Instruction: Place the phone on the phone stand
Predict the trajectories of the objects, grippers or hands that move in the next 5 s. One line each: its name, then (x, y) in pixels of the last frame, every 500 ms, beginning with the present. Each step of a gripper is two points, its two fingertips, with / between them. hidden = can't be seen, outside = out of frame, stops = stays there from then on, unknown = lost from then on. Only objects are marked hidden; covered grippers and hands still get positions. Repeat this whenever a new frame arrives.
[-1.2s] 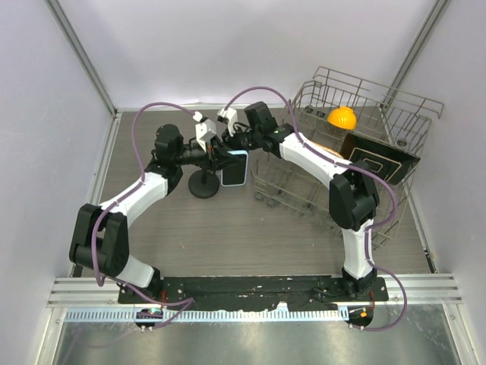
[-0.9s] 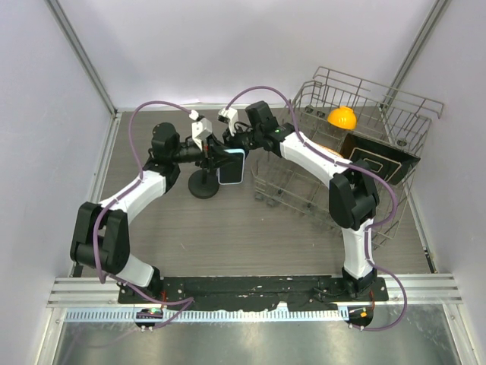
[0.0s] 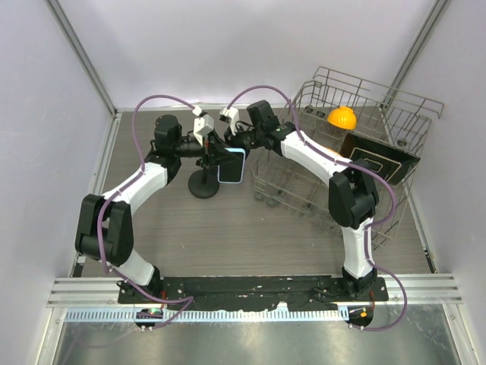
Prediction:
phone in light blue case: (232, 166) (230, 166) (228, 166) (228, 164) (226, 164) (214, 164) (191, 158) (185, 158) (202, 182) (206, 187) (206, 188)
black phone stand: (204, 177) (204, 177) (204, 177) (204, 177) (204, 177) (200, 175) (188, 170) (183, 172) (202, 194) (206, 198) (208, 200)
robot's left gripper: (238, 154)/(239, 157) (237, 155)/(237, 157) (234, 153)/(234, 156) (234, 151)/(234, 154) (233, 150)/(233, 153) (221, 149)/(224, 152) (179, 134)/(182, 134) (182, 145)/(186, 145) (204, 171)/(207, 173) (207, 175)/(210, 177) (208, 176)/(211, 179)
robot's right gripper: (221, 161)/(221, 161) (220, 161)/(221, 160) (219, 161)/(220, 160) (219, 160)/(220, 159) (220, 160)/(220, 159) (221, 157)/(222, 156) (212, 168)/(212, 168) (213, 154)/(222, 149) (210, 187)/(213, 170) (209, 198)/(209, 184) (210, 193)/(211, 187)

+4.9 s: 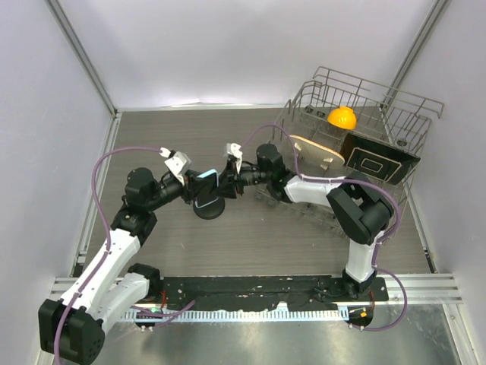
phone in light blue case: (207, 189) (202, 184) (202, 182) (206, 184) (205, 185) (202, 176) (207, 147) (220, 113) (215, 114) stops
black phone stand: (209, 200) (204, 198) (203, 196) (206, 197) (207, 198) (207, 189) (212, 162) (223, 131) (219, 131) stops
robot's left gripper: (208, 176)/(211, 178) (202, 170)/(205, 173) (200, 167)/(203, 169) (200, 165)/(215, 178) (177, 159)/(201, 175) (172, 161)/(197, 178) (181, 165)/(202, 184) (189, 168)/(207, 190) stops
robot's right gripper: (210, 193)/(211, 187) (213, 188)/(219, 172) (233, 165)/(242, 151) (221, 176)/(223, 160) (206, 176)/(208, 160) (198, 179)/(198, 176) (215, 122)/(215, 119) (222, 106)/(223, 104) (213, 110)/(213, 108) (212, 112)/(215, 98) (217, 108)/(225, 96)

